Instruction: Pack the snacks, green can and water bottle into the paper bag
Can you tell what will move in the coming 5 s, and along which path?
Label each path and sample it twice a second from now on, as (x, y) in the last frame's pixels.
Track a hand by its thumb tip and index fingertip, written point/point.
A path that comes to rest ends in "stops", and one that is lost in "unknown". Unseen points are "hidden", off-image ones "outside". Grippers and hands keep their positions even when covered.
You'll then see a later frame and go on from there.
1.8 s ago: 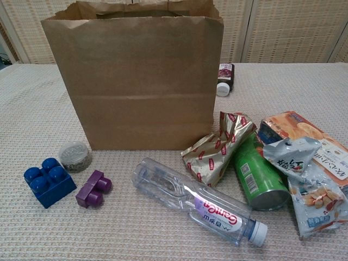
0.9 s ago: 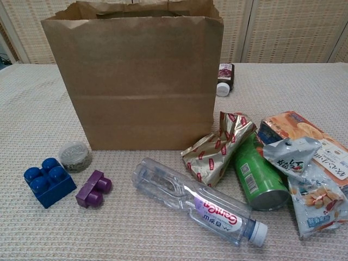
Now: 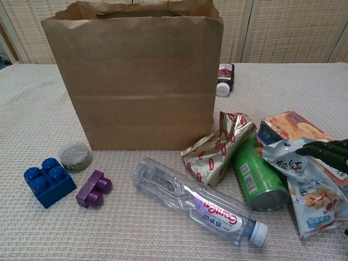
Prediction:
silver peanut snack bag: (309, 185) (312, 184) (310, 187) (313, 183) (320, 131) hidden hidden (141, 7) (151, 12) hidden hidden
five-fingered robot hand: (345, 232)/(297, 152) (339, 230)/(291, 152) (332, 231)/(283, 156) (330, 211)/(305, 170) (339, 159)/(324, 124) outside outside (146, 8)/(130, 3) (158, 17)/(142, 8) (179, 17)/(160, 0) (285, 49)/(273, 7)

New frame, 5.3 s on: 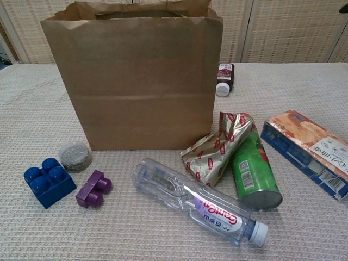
orange and blue cookie box: (312, 152) (312, 152) (312, 152) (313, 151) (326, 147) (328, 144) (322, 140) (321, 117) (336, 29) hidden hidden
five-fingered robot hand: (347, 68)/(340, 11) (346, 142)/(332, 81) (308, 162)/(297, 102) (318, 168)/(305, 109) (343, 164)/(337, 105) (341, 163)/(333, 109) (326, 159)/(318, 114) (320, 132)/(318, 93) (337, 50)/(337, 3) outside outside

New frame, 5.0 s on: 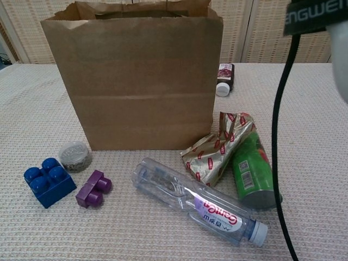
orange and blue cookie box: hidden hidden (129, 2) (118, 7) (136, 12) hidden hidden hidden hidden hidden hidden
five-fingered robot hand: outside outside (148, 6)/(135, 0) (141, 16)/(126, 1) (165, 23)/(145, 5) (178, 18)/(160, 0) outside (306, 52)/(272, 0) (293, 133)/(229, 81) (246, 159)/(193, 120) (239, 152)/(203, 123)

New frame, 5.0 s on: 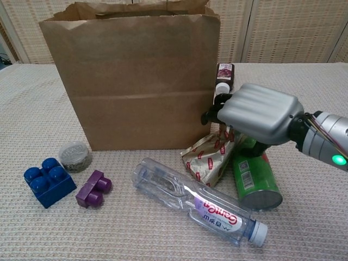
gold foil packet with red logos: (217, 148) (219, 136) (228, 77) (233, 15) hidden (191, 13) hidden hidden hidden hidden hidden
five-fingered robot hand: (239, 152)/(203, 123) (228, 128)/(219, 120) (243, 67)/(231, 60) (261, 3)/(247, 0) outside (195, 8)/(186, 1) outside (295, 41)/(256, 0) (319, 147)/(244, 102) (293, 173)/(221, 142) (281, 178)/(215, 151)

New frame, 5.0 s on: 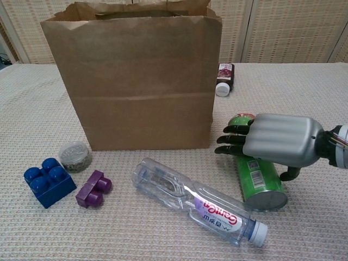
green can: (256, 164) (263, 148) (316, 30) (310, 0) hidden (191, 0) (195, 2) (197, 22) (191, 68) (188, 68) (188, 68)
five-fingered robot hand: (281, 178)/(215, 151) (284, 164)/(238, 145) (344, 38)/(288, 24) outside outside outside outside outside outside outside (302, 71)/(241, 32)

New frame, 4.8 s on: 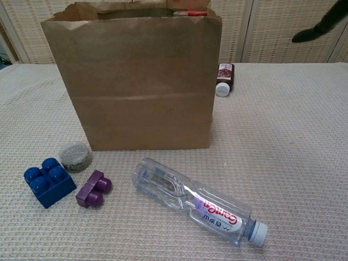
clear plastic water bottle: (197, 202) (197, 202) (197, 202) (197, 202) (198, 202) (199, 203) (210, 193) (252, 114) (258, 24) (183, 1) hidden
five-fingered robot hand: (293, 40)/(245, 0) (316, 119)/(235, 80) (264, 171)/(180, 160) (235, 189)/(154, 184) (223, 194)/(147, 201) (216, 198)/(148, 209) (220, 188)/(172, 193) (257, 121)/(212, 101) (268, 37)/(229, 14) (197, 6)/(165, 0) (181, 2)/(153, 0)

